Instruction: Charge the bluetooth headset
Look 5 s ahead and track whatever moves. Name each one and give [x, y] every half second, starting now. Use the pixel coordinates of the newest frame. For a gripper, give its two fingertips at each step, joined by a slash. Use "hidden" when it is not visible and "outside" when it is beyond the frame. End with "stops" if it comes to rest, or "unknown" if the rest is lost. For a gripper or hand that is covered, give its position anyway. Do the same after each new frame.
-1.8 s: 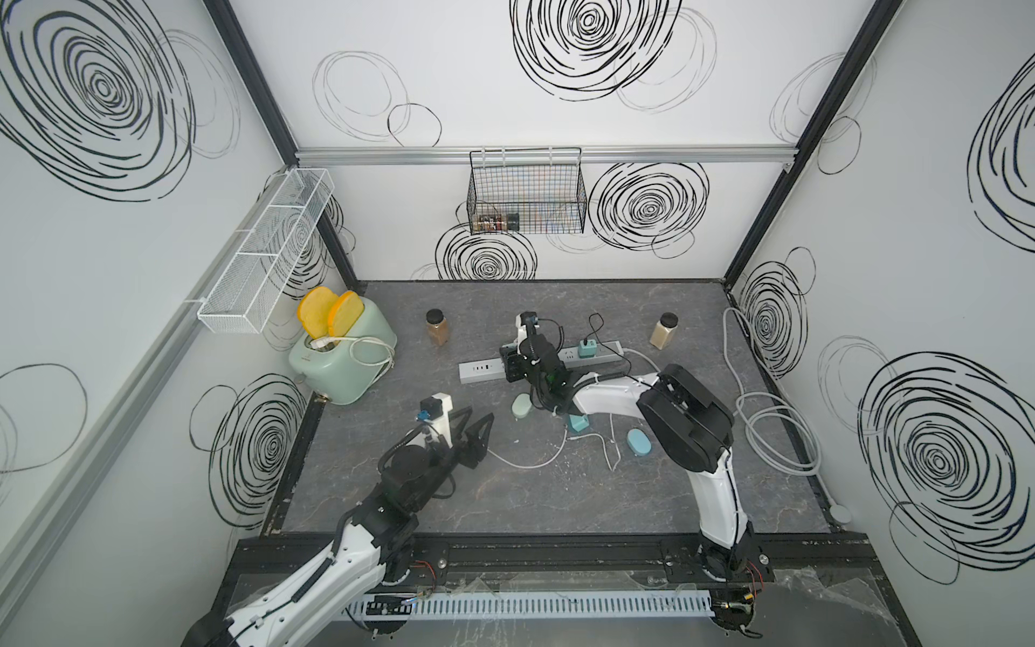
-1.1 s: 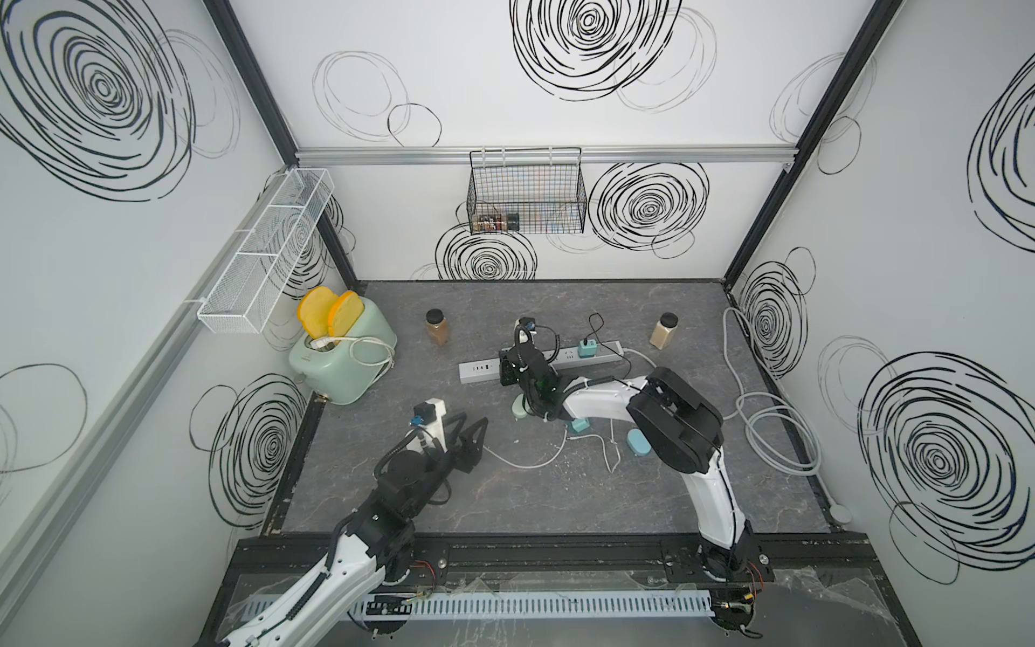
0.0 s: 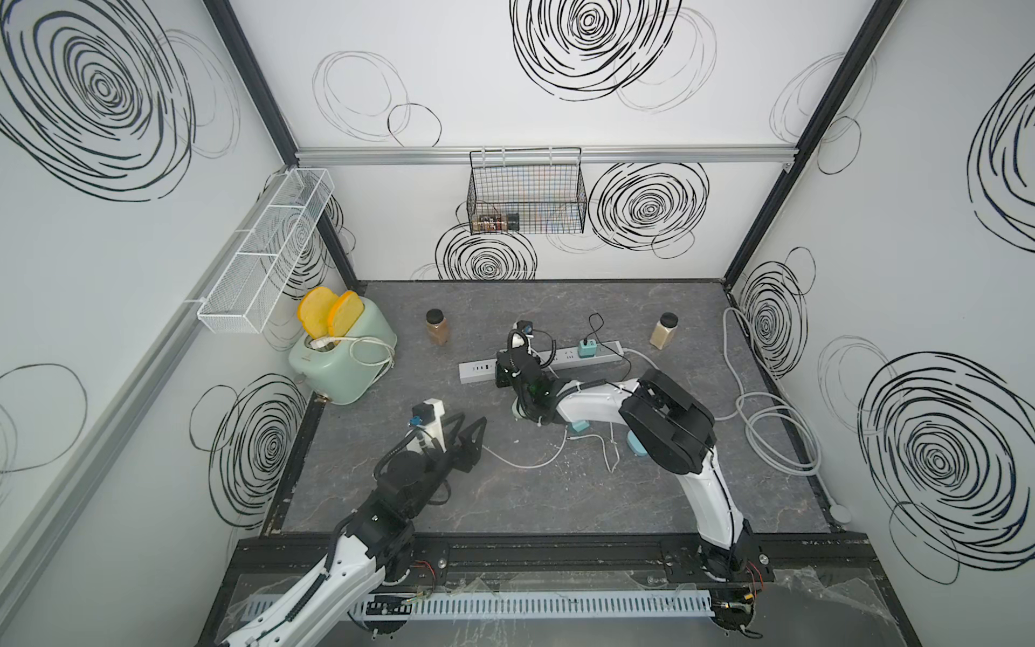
left gripper: [464, 414]/[485, 417] [463, 414]/[485, 417] [461, 414]/[484, 417] [461, 414]/[484, 417] [460, 414]/[482, 417] [458, 413]/[481, 416] [457, 414]/[480, 417] [456, 414]/[479, 417] [458, 406]/[481, 407] [460, 392]/[475, 392] [459, 390]/[469, 391]
right gripper: [496, 362]/[513, 359] [495, 366]/[513, 362] [495, 366]/[513, 362] [493, 366]/[511, 362] [491, 368]/[510, 365] [491, 368]/[510, 365] [491, 366]/[510, 363] [496, 369]/[515, 365] [528, 392]/[543, 385] [526, 441]/[536, 432] [498, 451]/[509, 442]

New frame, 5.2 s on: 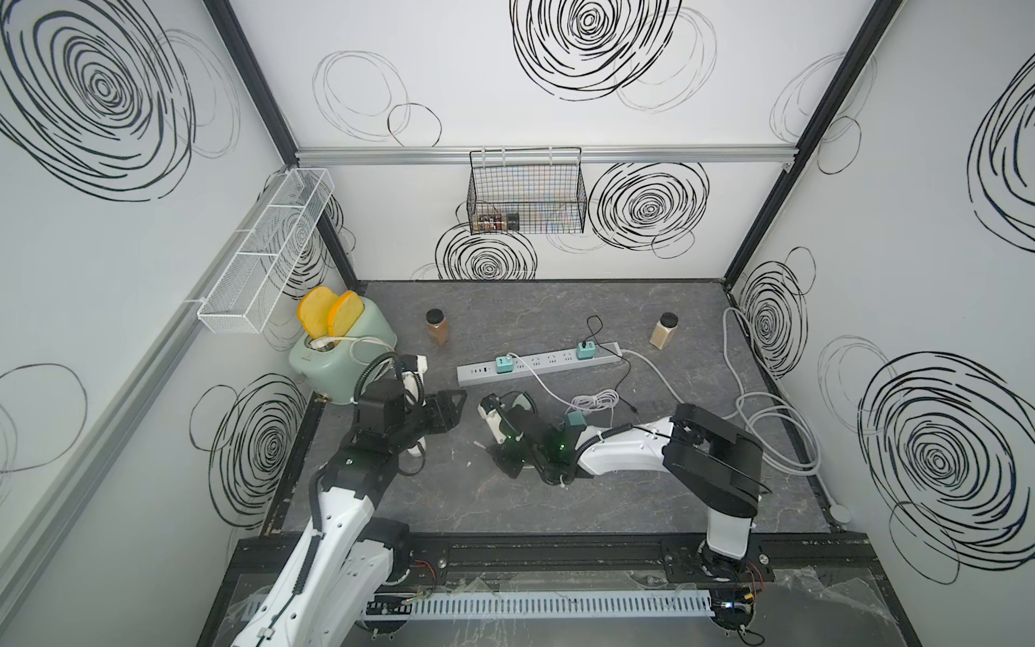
white charging cable: [547, 455] [547, 455] [553, 453] [590, 440] stops
left gripper: [458, 391]/[467, 393] [459, 391]/[469, 393] [461, 391]/[471, 393] [493, 396]/[514, 408] [530, 409]/[545, 430] [537, 407]/[547, 423] [543, 405]/[550, 416] [549, 403]/[552, 411] [551, 403]/[553, 409] [551, 403]/[554, 408] [545, 393]/[555, 405]
right gripper: [487, 450]/[498, 440] [485, 458]/[493, 450] [513, 453]/[519, 446] [555, 396]/[560, 393] [558, 406]/[560, 401] [557, 411]/[559, 404] [556, 415]/[558, 407] [555, 420]/[558, 409] [554, 422]/[557, 406] [550, 419]/[554, 406] [551, 414]/[554, 405]

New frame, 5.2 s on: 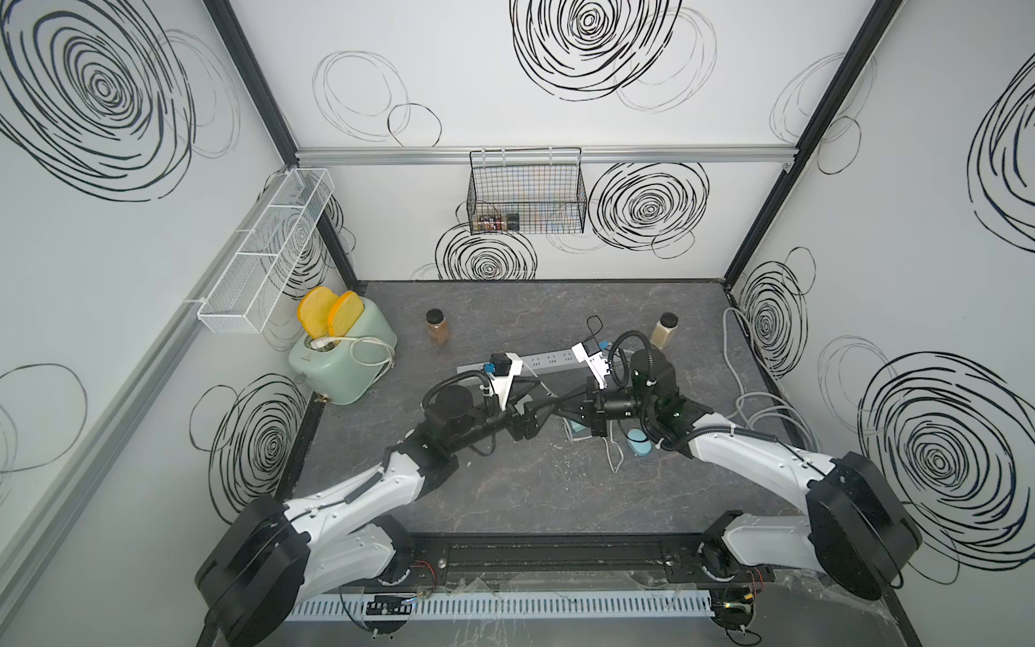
left gripper: [539, 383]/[556, 403] [516, 395]/[526, 396] [516, 398]/[529, 417] [519, 400]/[535, 411] [519, 400]/[537, 408] [517, 398]/[534, 408] [514, 398]/[531, 407] [511, 399]/[527, 407] [512, 404]/[530, 414] [519, 408]/[537, 421] [521, 409]/[539, 422]
right gripper: [553, 411]/[556, 404] [568, 406]/[571, 401] [569, 412]/[572, 408] [569, 412]/[572, 408] [569, 411]/[572, 406] [569, 411]/[572, 406] [564, 417]/[568, 412] [559, 430]/[563, 425] [552, 444]/[557, 438] stops

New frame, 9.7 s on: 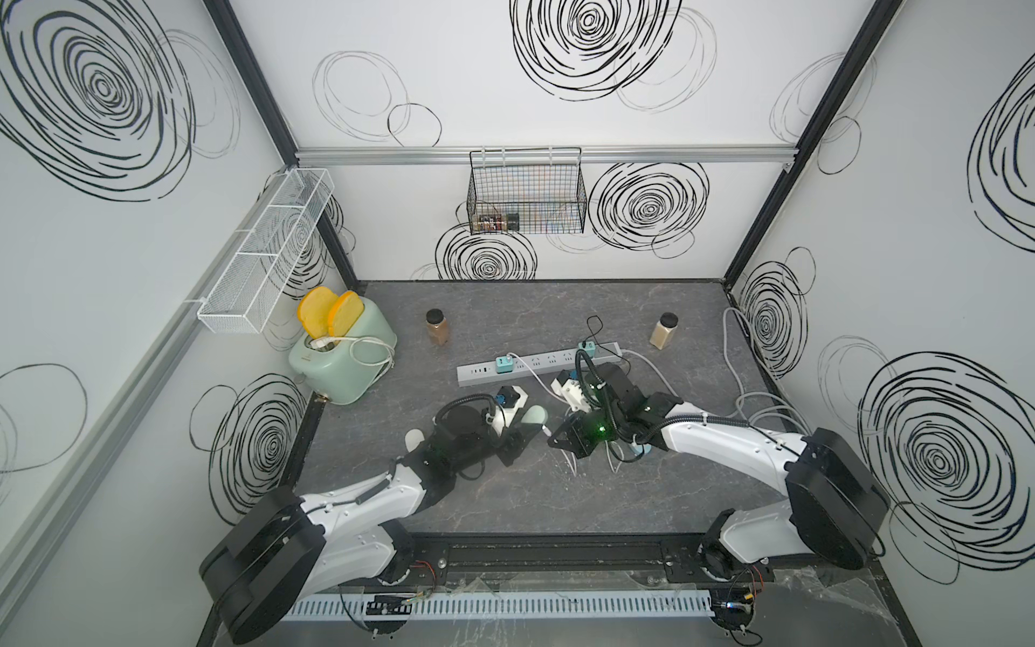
mint green earbud case: [534, 417] [537, 418] [544, 419] [546, 417] hidden hidden hidden hidden hidden hidden [474, 417]
white charging cable: [581, 450] [581, 450] [585, 451] [585, 451] [575, 448] [563, 445] [553, 442] [553, 446] [555, 446] [556, 446] hidden
left gripper: [526, 411]/[542, 425] [529, 412]/[545, 427] [537, 412]/[550, 428] [540, 411]/[553, 427] [515, 412]/[527, 426] [489, 413]/[499, 425] [467, 414]/[477, 424] [475, 409]/[486, 427] [510, 417]/[524, 427] [551, 424]/[566, 429] [619, 428]/[630, 443]
right gripper: [547, 442]/[551, 435] [549, 443]/[554, 437] [555, 443]/[560, 437] [558, 443]/[562, 437] [581, 425]/[586, 419] [606, 406]/[612, 400] [629, 391]/[635, 384] [637, 401]/[643, 393] [637, 413]/[645, 404] [641, 422]/[651, 412] [672, 408]/[680, 400]

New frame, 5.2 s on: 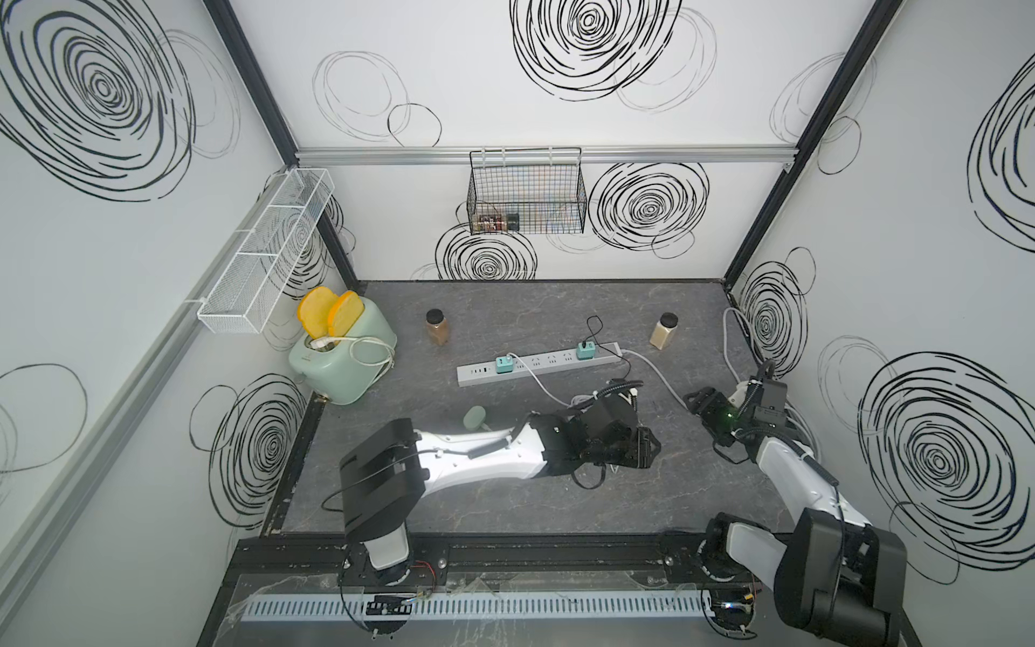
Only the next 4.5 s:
left gripper: [650, 430]/[660, 450] [653, 433]/[660, 459] [646, 431]/[653, 454] [646, 430]/[653, 451] [645, 429]/[654, 447] [631, 429]/[637, 446] [593, 438]/[602, 450] [580, 440]/[587, 449] [571, 438]/[578, 446] [569, 435]/[576, 443]
right gripper: [686, 401]/[694, 395] [681, 404]/[687, 398] [675, 402]/[682, 396] [672, 401]/[678, 395] [667, 402]/[674, 396] [658, 404]/[665, 398] [639, 433]/[649, 422] [635, 438]/[650, 437] stops

